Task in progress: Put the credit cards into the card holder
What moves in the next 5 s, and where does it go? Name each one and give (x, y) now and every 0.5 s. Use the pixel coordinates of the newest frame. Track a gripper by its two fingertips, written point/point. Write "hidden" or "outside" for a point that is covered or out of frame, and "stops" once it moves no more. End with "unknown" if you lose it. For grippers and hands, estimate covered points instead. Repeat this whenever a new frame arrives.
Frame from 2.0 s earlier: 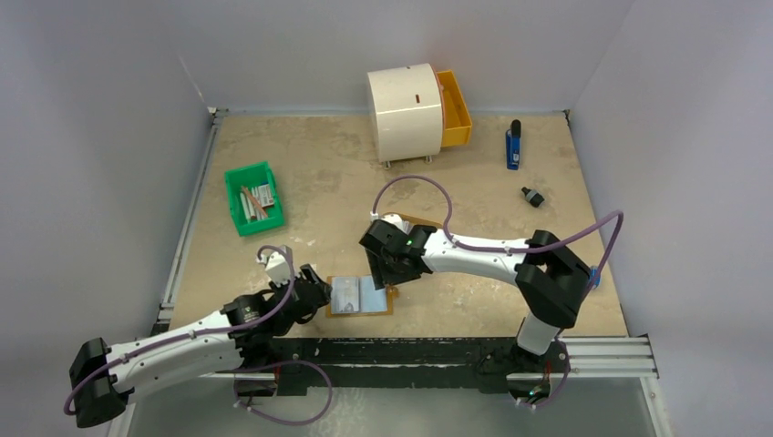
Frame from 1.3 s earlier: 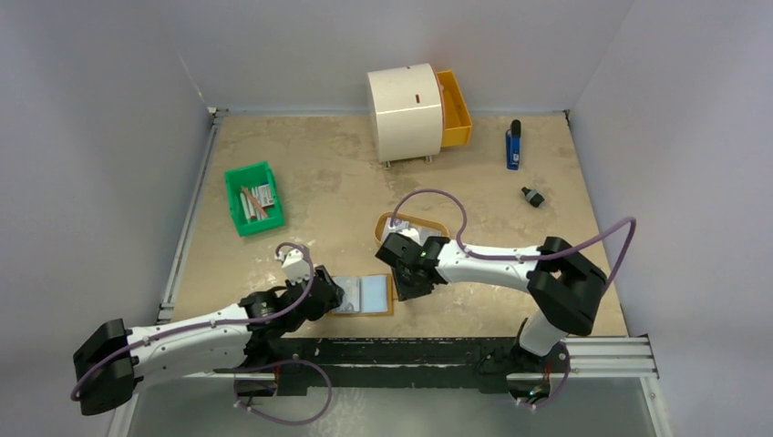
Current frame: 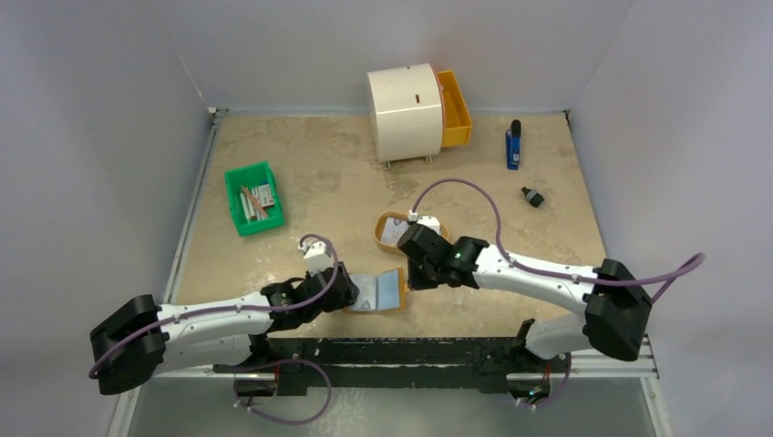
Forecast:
robot's left gripper: (343, 291)/(357, 289) (361, 279)/(375, 277) (338, 285)/(346, 283) (343, 286)/(347, 284) (346, 286)/(350, 285) (336, 285)/(340, 283) (326, 281)/(332, 278) (320, 280)/(329, 275) (319, 275)/(334, 268) (322, 276)/(337, 269) (332, 284)/(349, 279)
robot's right gripper: (411, 283)/(411, 283) (405, 274)/(405, 274) (394, 274)/(394, 274) (374, 274)/(374, 274) (358, 281)/(358, 281) (351, 290)/(352, 290) (348, 297)/(351, 296) (346, 305)/(357, 300) (362, 289)/(372, 282) (380, 285)/(387, 283) (369, 291)/(381, 285)

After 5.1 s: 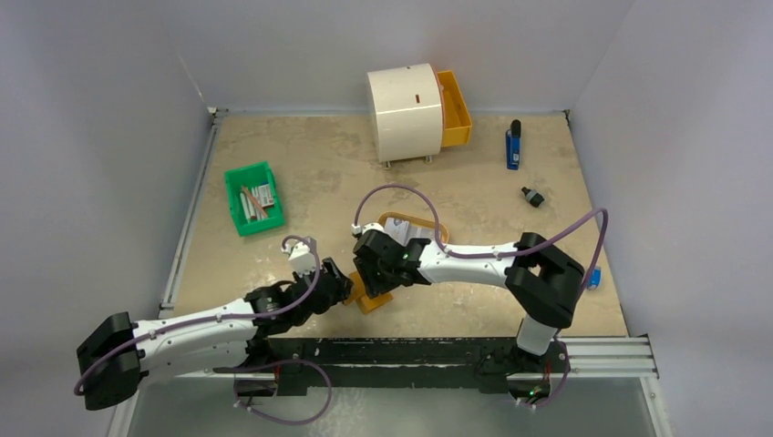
orange card holder: (370, 290) (370, 290) (369, 289) (369, 286) (369, 285) (370, 283) (370, 282) (370, 281) (370, 281) (369, 281) (365, 269)
robot's left gripper: (334, 286)/(351, 281) (343, 290)/(356, 287) (353, 287)/(355, 286) stops
robot's right gripper: (368, 292)/(382, 285) (367, 292)/(381, 285) (366, 293)/(382, 287) (379, 292)/(398, 290) (376, 284)/(394, 285) (375, 280)/(392, 282) (372, 282)/(386, 283) (369, 284)/(379, 285) (374, 291)/(380, 292) (369, 293)/(375, 295) (369, 295)/(371, 295)

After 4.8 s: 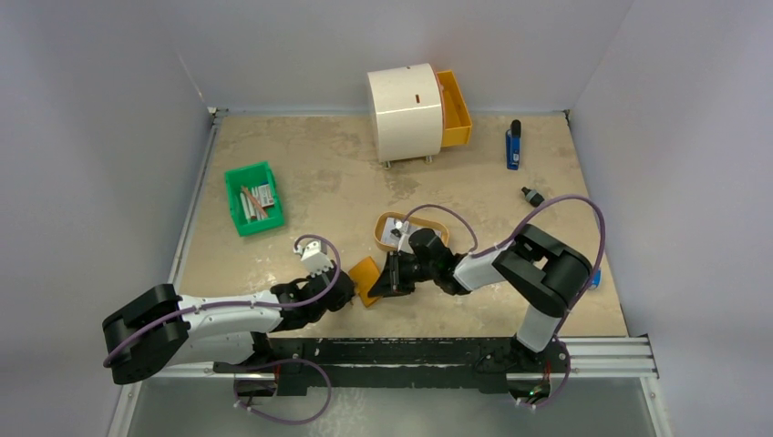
orange card holder: (367, 281) (362, 246) (392, 174) (406, 153) (416, 159) (425, 168) (423, 174) (415, 180) (373, 212) (342, 243) (373, 263)
robot's left gripper: (351, 286)/(352, 286) (327, 271)/(346, 263) (298, 202)/(322, 193) (343, 170)/(370, 166) (347, 165)/(371, 164) (385, 172)/(409, 177) (401, 168)/(422, 172) (417, 174)/(422, 174) (345, 179)/(350, 179) (339, 244)/(341, 251) (370, 259)/(371, 267)
robot's right gripper: (370, 295)/(371, 295) (367, 276)/(370, 275) (411, 189)/(414, 185) (423, 159)/(426, 156) (430, 164)/(433, 162) (441, 170)/(444, 169) (437, 175)/(440, 174) (434, 176)/(437, 175) (384, 208)/(410, 170) (391, 256)/(397, 220) (391, 271)/(385, 237)

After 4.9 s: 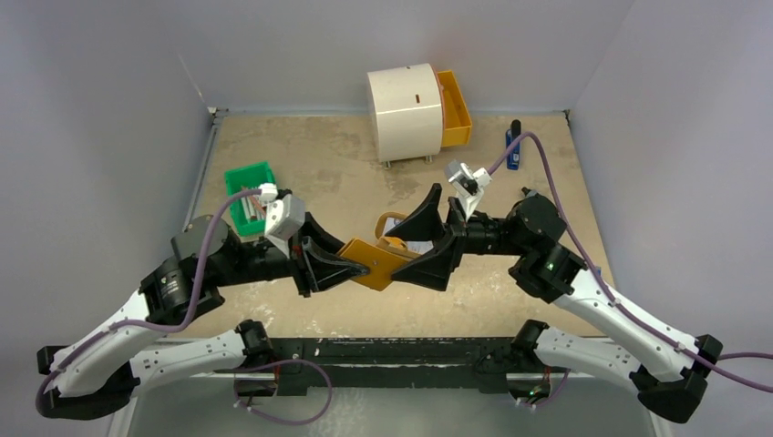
orange card holder: (373, 263) (370, 260) (367, 257) (367, 250) (380, 205) (388, 186) (387, 186) (388, 186) (373, 199) (363, 209) (362, 212)
robot's left gripper: (368, 259)/(369, 267) (364, 255)/(365, 264) (365, 251)/(367, 259) (359, 228)/(367, 253) (359, 207)/(366, 222) (373, 191)/(377, 198) (388, 191)/(391, 195) (388, 190)/(389, 191) (361, 195)/(363, 196) (363, 213)/(366, 213) (361, 213)/(364, 213)
robot's right gripper: (391, 271)/(385, 237) (386, 271)/(380, 246) (384, 264)/(377, 246) (381, 253)/(380, 251) (394, 216)/(394, 213) (397, 198)/(397, 197) (396, 198)/(396, 196) (397, 198)/(396, 197) (426, 211)/(434, 200) (393, 209)/(405, 203) (398, 208)/(402, 206)

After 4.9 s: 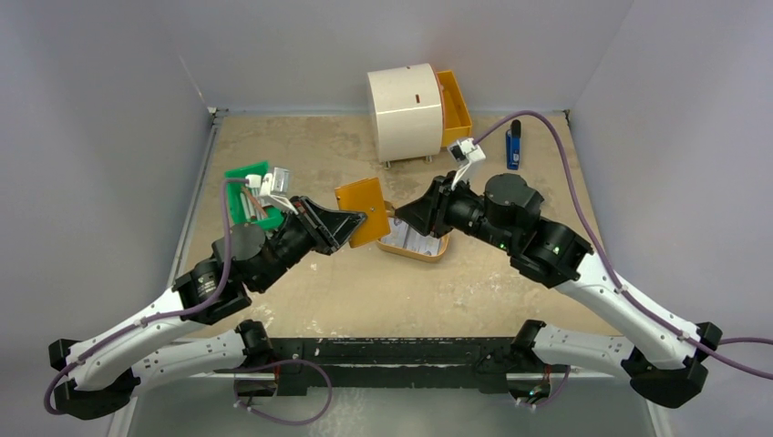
robot's right gripper: (397, 209)/(402, 207) (396, 208)/(402, 205) (395, 207)/(398, 206) (394, 210)/(394, 210) (392, 211)/(396, 210) (392, 211)/(397, 208) (392, 211)/(395, 210) (396, 210)/(396, 210) (393, 206)/(393, 206) (385, 212)/(385, 212) (382, 215)/(382, 215)

